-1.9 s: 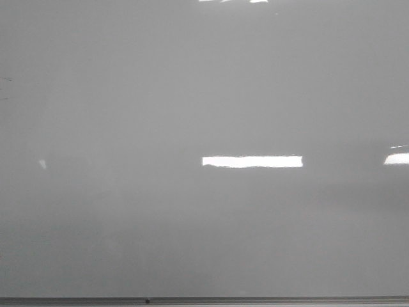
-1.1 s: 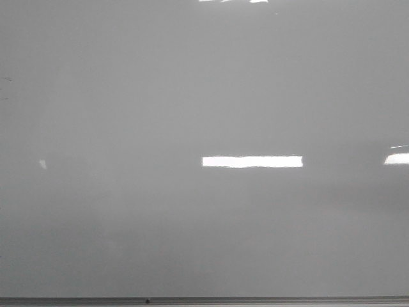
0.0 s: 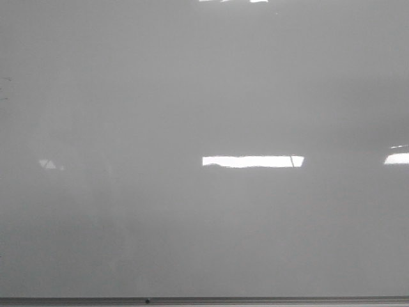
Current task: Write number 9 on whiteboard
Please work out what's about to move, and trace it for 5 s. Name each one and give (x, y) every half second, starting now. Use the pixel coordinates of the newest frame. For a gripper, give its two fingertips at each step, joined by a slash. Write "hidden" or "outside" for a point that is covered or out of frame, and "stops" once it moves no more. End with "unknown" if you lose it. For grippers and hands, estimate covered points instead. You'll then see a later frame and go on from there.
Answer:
black whiteboard marker with taped red magnet: hidden hidden hidden hidden hidden hidden hidden (42, 32) (147, 71) (205, 98) (226, 108)
left gripper: outside outside outside outside outside outside outside (36, 68)/(40, 56) (117, 123)/(127, 108) (159, 158)/(171, 143) (165, 166)/(177, 144)
right gripper: outside outside outside outside outside outside outside outside outside (351, 128)/(320, 110) (339, 127)/(310, 109)

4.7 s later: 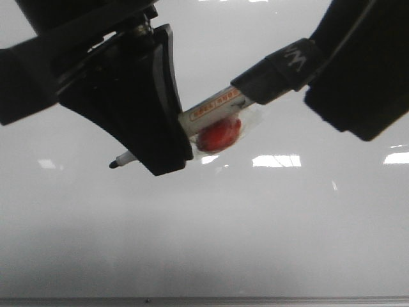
black whiteboard marker with taped red magnet: (221, 106) (228, 109) (236, 112) (243, 115) (338, 66) (387, 34) (357, 37) (327, 24) (313, 17) (306, 28) (292, 44)
left gripper: (169, 169)/(182, 154) (162, 164)/(174, 138) (154, 159)/(167, 121) (147, 153)/(159, 105) outside outside outside outside outside outside outside
right gripper: (351, 128)/(320, 110) (332, 126)/(305, 109) (313, 124)/(290, 108) (294, 122)/(276, 107) outside outside (389, 38)/(386, 28) (356, 31)/(350, 21) (337, 27)/(333, 16) (325, 39)/(323, 27) (307, 62)/(309, 48)

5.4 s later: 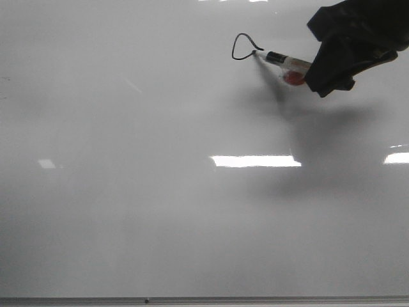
black whiteboard marker with taped red magnet: (300, 67) (299, 129) (288, 73) (326, 2) (353, 15) (355, 17) (362, 30) (369, 43) (362, 56) (313, 64) hidden
left gripper: outside outside outside outside outside outside outside outside (295, 65)/(279, 62) (251, 70)/(235, 65) outside
right gripper: (314, 90)/(317, 74) (317, 153)/(320, 136) (319, 107)/(317, 91) (403, 31)/(386, 16) (408, 67)/(403, 51) (408, 69)/(405, 52) outside outside outside outside outside

